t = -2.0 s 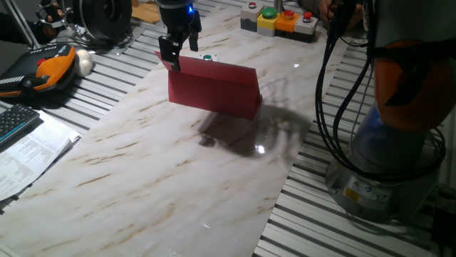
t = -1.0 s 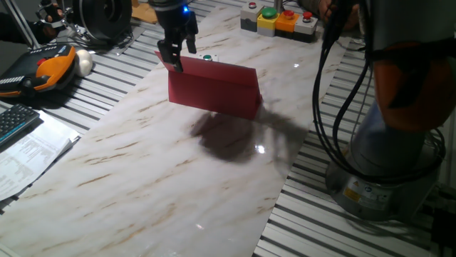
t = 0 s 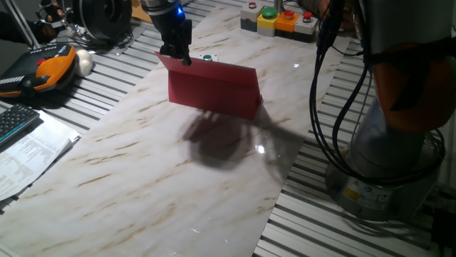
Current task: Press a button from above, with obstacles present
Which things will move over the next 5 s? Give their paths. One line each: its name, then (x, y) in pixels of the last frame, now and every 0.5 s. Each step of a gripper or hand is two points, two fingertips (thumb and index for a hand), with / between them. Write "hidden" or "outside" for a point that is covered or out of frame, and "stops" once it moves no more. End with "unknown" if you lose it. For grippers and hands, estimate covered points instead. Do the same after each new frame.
human hand on the left: (60, 12)/(43, 8) (59, 12)/(42, 8) (56, 8)/(39, 6) (56, 8)/(39, 5) (53, 8)/(37, 6) (38, 10)/(26, 11) (32, 11)/(21, 5) (32, 6)/(21, 3) (33, 4)/(21, 2) outside outside
gripper: (186, 63)/(187, 63) (187, 63)/(187, 63) (186, 63)/(186, 63) (186, 63)/(186, 63) (186, 63)/(186, 63) (186, 63)/(186, 63) (186, 63)/(186, 63) (186, 63)/(186, 63) (184, 50)/(186, 48) (190, 42)/(192, 40) (199, 44)/(200, 42)

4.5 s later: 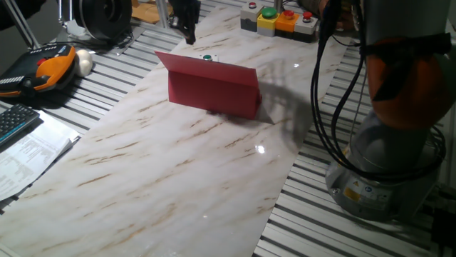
gripper: (190, 42)/(192, 40) (199, 44)/(200, 42) (208, 34)/(208, 34) (209, 34)/(210, 31) (210, 42)/(213, 36) (206, 46)/(209, 40) (206, 54)/(208, 48) (208, 55)/(210, 49) (207, 55)/(210, 50) (207, 56)/(209, 51) (206, 47)/(210, 38)

